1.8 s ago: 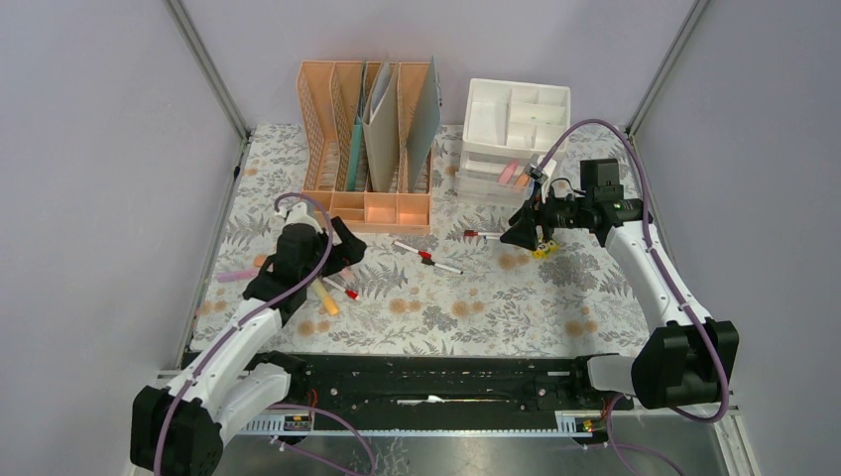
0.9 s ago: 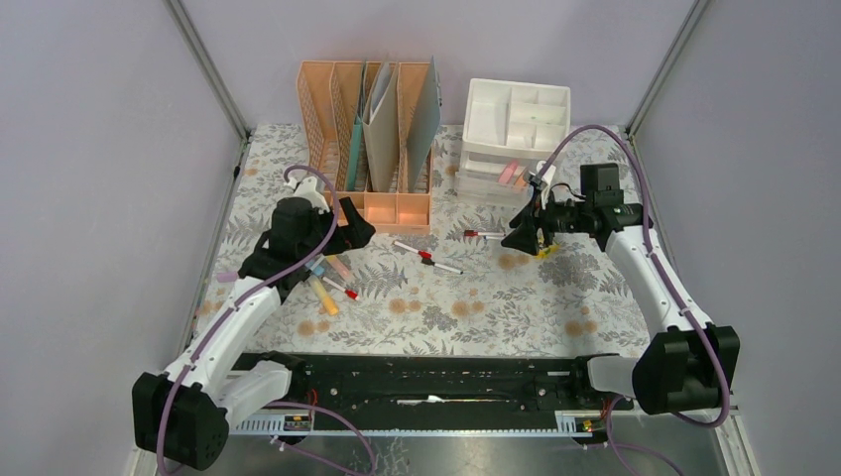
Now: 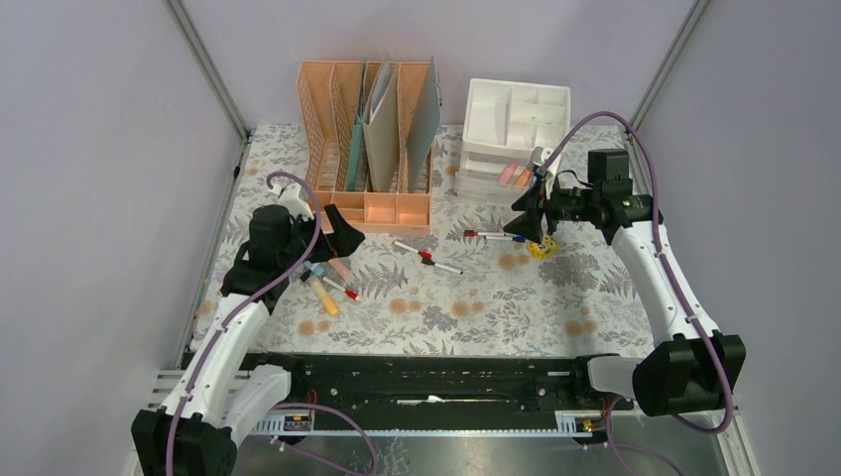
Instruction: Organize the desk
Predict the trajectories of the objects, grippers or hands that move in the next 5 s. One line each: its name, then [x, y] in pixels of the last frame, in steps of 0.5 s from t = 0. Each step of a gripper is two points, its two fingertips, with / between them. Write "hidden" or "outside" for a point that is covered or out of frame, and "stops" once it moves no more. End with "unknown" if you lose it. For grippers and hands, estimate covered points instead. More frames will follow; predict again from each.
clear upper drawer: [507, 166] [507, 166] [507, 166] [507, 165] [511, 138] stops
robot's left gripper: [333, 240]/[363, 235] [334, 244]/[364, 239] [325, 232]/[357, 229] [333, 236]/[363, 233] [350, 232]/[375, 234] [392, 239]/[409, 240] [432, 240]/[452, 238] [453, 235]/[474, 231] [463, 219]/[485, 211] [487, 201]/[506, 189] [493, 188]/[508, 175]
robot's right gripper: [504, 228]/[511, 207] [503, 230]/[510, 210] [516, 227]/[521, 216] [513, 217]/[513, 217] [510, 157]/[510, 156] [500, 161]/[513, 149] [517, 137]/[535, 130] [536, 128]/[553, 127] [530, 131]/[540, 131] [529, 132]/[534, 133] [529, 134]/[530, 135]

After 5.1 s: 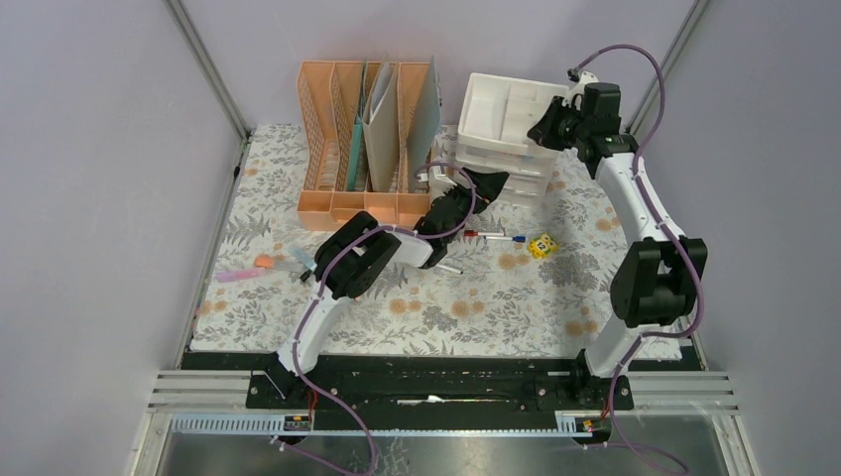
robot's left gripper: [492, 184]/[506, 172] [494, 180]/[505, 167] [497, 177]/[508, 161] [497, 175]/[505, 165] [491, 188]/[499, 182] [464, 210]/[480, 206] [411, 230]/[439, 237] [370, 241]/[403, 248] [371, 247]/[404, 255] stops
robot's right gripper: [528, 133]/[529, 133] [529, 129]/[530, 130] [529, 133]/[532, 134] [531, 137]/[536, 138] [532, 149]/[538, 149] [512, 189]/[530, 169] [505, 198]/[521, 176] [506, 197]/[523, 177] [505, 202]/[518, 180] [500, 217]/[508, 198] [496, 224]/[501, 209]

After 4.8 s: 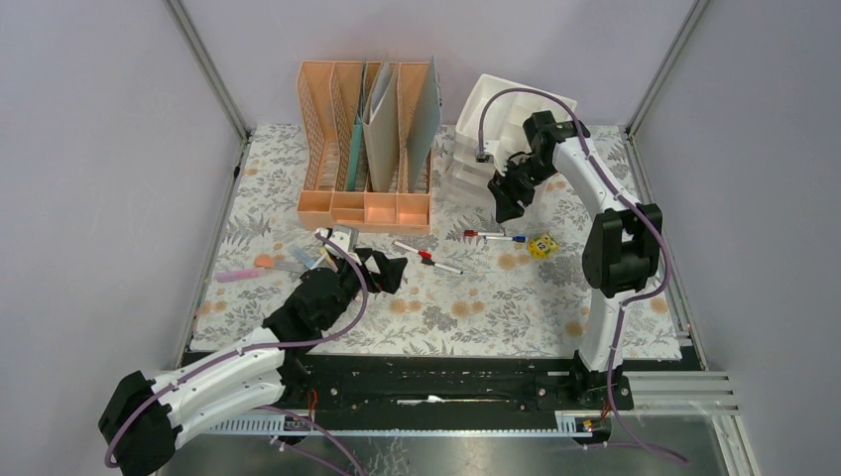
orange-capped highlighter: [276, 264] [276, 264] [276, 264] hidden hidden [276, 264] [276, 264] [276, 264] [304, 254] [341, 239] [378, 225]
robot's left gripper: [373, 249]/[406, 258] [380, 255]/[411, 265] [369, 265]/[401, 270] [325, 261]/[360, 252] [294, 271]/[321, 248] [277, 277]/[287, 256] [276, 272]/[284, 255] [280, 269]/[286, 258] [290, 269]/[293, 263] [308, 249]/[311, 243] [378, 233]/[381, 232]
robot's right gripper: [497, 222]/[501, 208] [496, 207]/[506, 185] [498, 253]/[507, 219] [493, 270]/[500, 239] [494, 266]/[503, 235] [494, 265]/[504, 234] [494, 265]/[504, 234] [494, 265]/[504, 233] [494, 265]/[504, 233] [491, 268]/[499, 237] [482, 275]/[483, 247]

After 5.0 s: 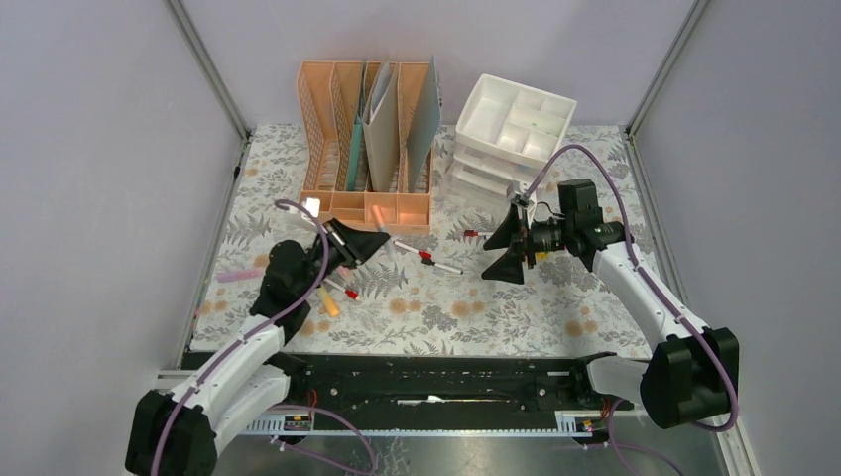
orange-capped highlighter: [381, 224] [426, 226] [459, 229] [463, 229] [470, 227] [478, 217] [482, 194] [487, 192] [492, 201] stops
robot's left gripper: [384, 234]/[387, 233] [445, 238]/[449, 238] [464, 239]/[468, 239] [466, 237]/[471, 236] [439, 230]/[464, 231] [386, 237]/[419, 239] [356, 254]/[392, 253] [348, 261]/[383, 258] [347, 271]/[380, 266] [341, 292]/[375, 284] [334, 303]/[369, 291]
robot's right gripper: [481, 274]/[483, 247] [473, 264]/[478, 242] [466, 255]/[475, 237] [466, 250]/[467, 248] [472, 250]/[474, 248] [494, 233]/[496, 229] [497, 202]/[500, 198] [503, 205]/[514, 191] [491, 219]/[510, 192] [484, 262]/[495, 230] [483, 265]/[494, 233]

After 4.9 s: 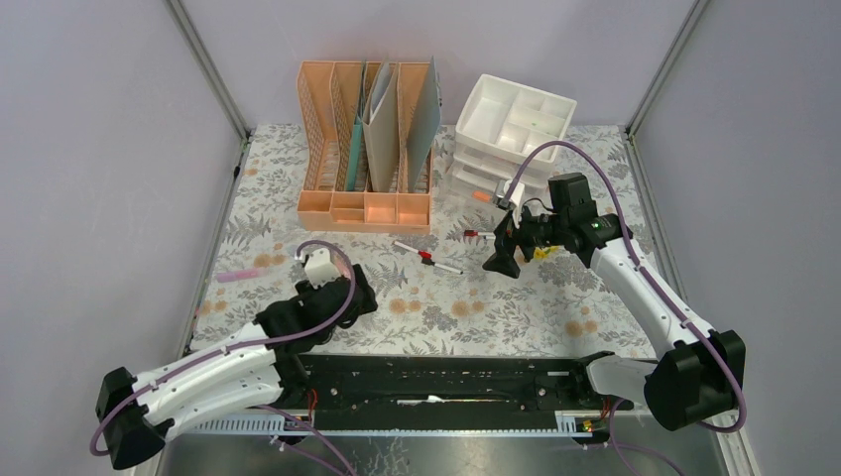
yellow highlighter: hidden hidden [326, 296] [331, 298] [357, 287] [392, 270] [430, 249] [465, 230] [468, 225] stops
robot's left gripper: [336, 301]/[371, 290] [314, 302]/[344, 285] [317, 303]/[335, 292] [329, 295]/[330, 294] [347, 286]/[350, 284] [395, 259]/[396, 258] [449, 242]/[451, 241] [465, 234]/[468, 233] [470, 233]/[472, 231] [468, 232]/[473, 230] [440, 235]/[467, 234]
robot's right gripper: [483, 265]/[494, 233] [484, 265]/[494, 233] [484, 265]/[495, 233] [484, 265]/[495, 233] [483, 266]/[493, 234] [472, 270]/[478, 243] [465, 261]/[474, 240] [464, 252]/[474, 237] [465, 249]/[473, 240] [468, 245]/[471, 243] [475, 247]/[478, 243]

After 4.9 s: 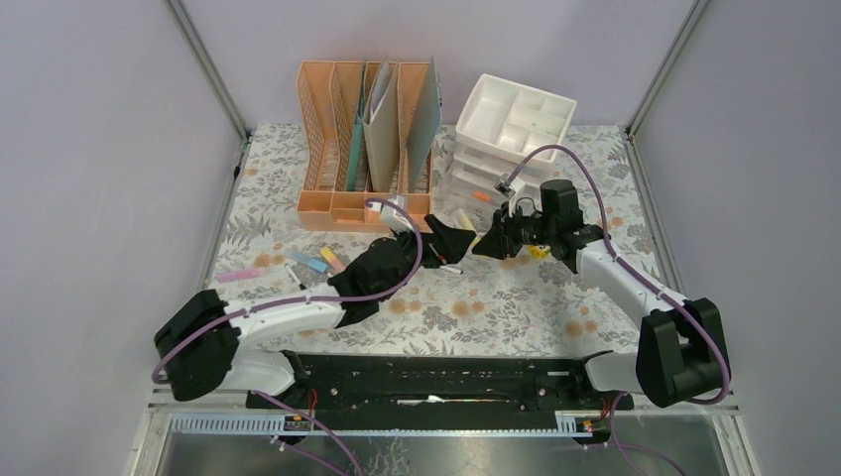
yellow highlighter: [469, 230] [488, 206] [503, 192] [508, 198] [513, 194] stops
robot's left gripper: [447, 235]/[473, 232] [386, 239]/[414, 237] [354, 250]/[385, 245] [348, 253]/[380, 248] [342, 254]/[373, 246] [325, 265]/[348, 250] [303, 267]/[318, 249] [301, 272]/[315, 255] [301, 268]/[313, 253] [304, 262]/[309, 256] [305, 259]/[309, 255]
robot's right gripper: [473, 248]/[476, 245] [498, 218]/[502, 212] [501, 197]/[505, 191] [510, 204]/[524, 187] [489, 227]/[504, 201] [488, 248]/[500, 222] stops

